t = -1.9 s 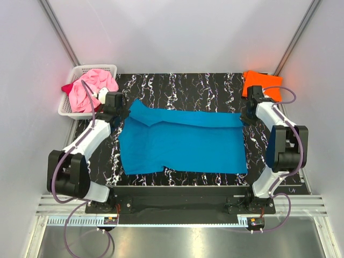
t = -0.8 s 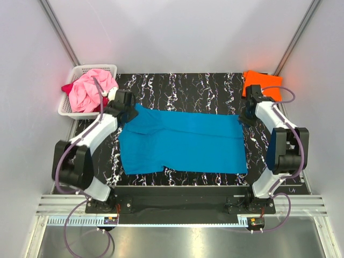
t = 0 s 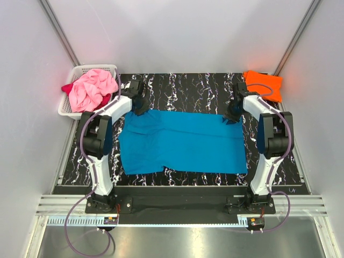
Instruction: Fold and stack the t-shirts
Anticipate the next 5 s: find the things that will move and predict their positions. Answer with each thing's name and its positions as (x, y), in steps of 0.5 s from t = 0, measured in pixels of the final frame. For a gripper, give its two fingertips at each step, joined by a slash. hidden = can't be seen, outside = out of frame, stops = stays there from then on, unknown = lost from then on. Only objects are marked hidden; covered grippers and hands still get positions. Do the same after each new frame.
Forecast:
blue t-shirt: (180, 141) (180, 142) (180, 146) (183, 145) (186, 144) (189, 144) stops
robot's left gripper: (143, 113)/(146, 112) (140, 122)/(142, 121) (134, 130)/(136, 129) (127, 136)/(130, 135) (123, 139)/(124, 139) (120, 139)/(121, 139) (132, 118)/(135, 116) (136, 116)/(138, 113) (134, 115)/(136, 113) (129, 116)/(130, 115) (130, 115)/(134, 112)
robot's right gripper: (223, 122)/(226, 123) (222, 121)/(225, 123) (224, 121)/(226, 122) (227, 118)/(229, 119) (231, 116)/(232, 117) (234, 115)/(235, 116) (228, 109)/(234, 111) (213, 120)/(219, 122) (206, 122)/(212, 124) (198, 128)/(204, 129) (197, 130)/(202, 132)

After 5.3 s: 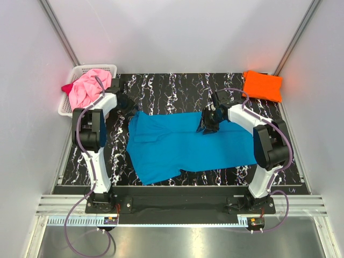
blue t-shirt: (189, 144) (189, 144) (189, 144) (189, 144) (188, 143) (188, 141) (186, 138) stops
robot's left gripper: (134, 114)/(137, 110) (133, 111)/(136, 107) (133, 114)/(136, 110) (135, 114)/(138, 111) (136, 111)/(136, 111) (135, 110)/(135, 110) (135, 100)/(135, 100) (132, 99)/(132, 99) (129, 100)/(132, 98) (134, 106)/(136, 104) (142, 114)/(145, 113)
robot's right gripper: (197, 132)/(203, 133) (198, 132)/(203, 134) (197, 132)/(202, 134) (197, 133)/(202, 134) (196, 133)/(201, 135) (195, 136)/(199, 137) (195, 137)/(199, 138) (194, 137)/(198, 138) (194, 137)/(198, 138) (201, 129)/(206, 130) (222, 113)/(228, 115)

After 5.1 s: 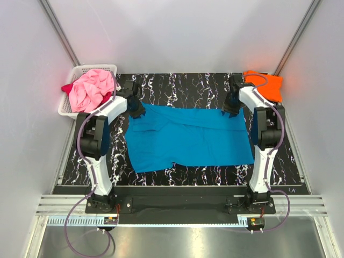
blue t-shirt: (187, 137) (188, 136) (191, 134) (194, 129) stops
robot's left gripper: (141, 117)/(144, 115) (138, 121)/(141, 120) (135, 118)/(139, 117) (134, 109)/(137, 108) (130, 100)/(133, 98) (144, 116)/(147, 114) (147, 120)/(150, 119) (143, 120)/(145, 118) stops
robot's right gripper: (223, 115)/(229, 117) (222, 118)/(227, 120) (228, 115)/(233, 116) (229, 108)/(233, 109) (230, 103)/(237, 105) (202, 114)/(208, 115) (177, 113)/(181, 115) (167, 120)/(170, 122) (165, 120)/(168, 121) stops

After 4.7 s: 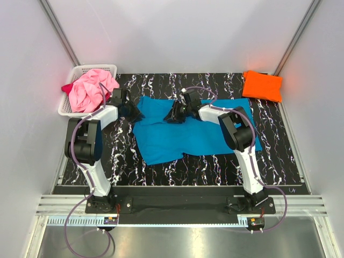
blue t-shirt: (194, 128) (194, 128) (194, 131) (194, 131) (194, 131) (194, 131) (193, 129) (191, 126) (184, 119) stops
robot's left gripper: (142, 119)/(144, 116) (141, 118)/(143, 116) (141, 118)/(143, 116) (141, 119)/(143, 117) (151, 121)/(153, 120) (158, 138)/(161, 137) (155, 138)/(158, 137) (153, 131)/(157, 130) (143, 121)/(146, 120) (133, 120)/(136, 118) (136, 148)/(140, 145)
robot's right gripper: (165, 120)/(168, 122) (167, 122)/(167, 122) (169, 127)/(169, 127) (171, 129)/(174, 130) (188, 124)/(194, 125) (212, 135)/(222, 136) (213, 134)/(223, 136) (207, 129)/(217, 131) (201, 120)/(210, 122) (210, 127)/(220, 128) (216, 141)/(227, 144)

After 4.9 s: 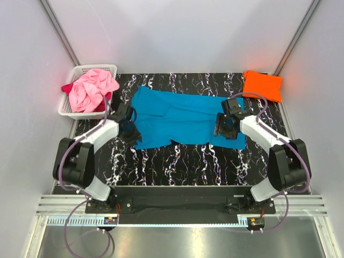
robot's left gripper: (137, 143)/(141, 141) (135, 149)/(139, 146) (134, 150)/(137, 147) (138, 144)/(138, 144) (144, 117)/(144, 117) (154, 112)/(154, 112) (151, 113)/(151, 112) (145, 116)/(150, 114) (141, 123)/(144, 121) (141, 127)/(145, 125) (143, 128)/(145, 126)
robot's right gripper: (215, 135)/(226, 138) (217, 145)/(227, 147) (216, 144)/(226, 147) (216, 144)/(226, 147) (215, 145)/(225, 147) (214, 145)/(223, 147) (211, 145)/(220, 147) stops

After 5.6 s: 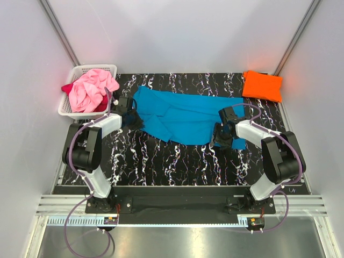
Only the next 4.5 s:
blue t-shirt: (187, 117) (185, 119) (183, 122) (181, 124) (181, 124) (181, 124) (181, 124) (181, 124) (181, 124) (182, 127)
robot's left gripper: (144, 126)/(144, 126) (140, 131)/(140, 131) (137, 151)/(137, 151) (132, 158)/(132, 158) (131, 159)/(131, 159) (131, 158)/(131, 158) (131, 157)/(131, 157) (131, 157)/(131, 157) (131, 157)/(131, 157) (128, 156)/(128, 156)
robot's right gripper: (211, 146)/(220, 148) (218, 142)/(227, 145) (227, 141)/(236, 147) (232, 144)/(241, 151) (241, 147)/(248, 154) (247, 151)/(247, 151) (244, 149)/(247, 153) (244, 147)/(246, 150) (244, 147)/(244, 147) (248, 147)/(248, 147)

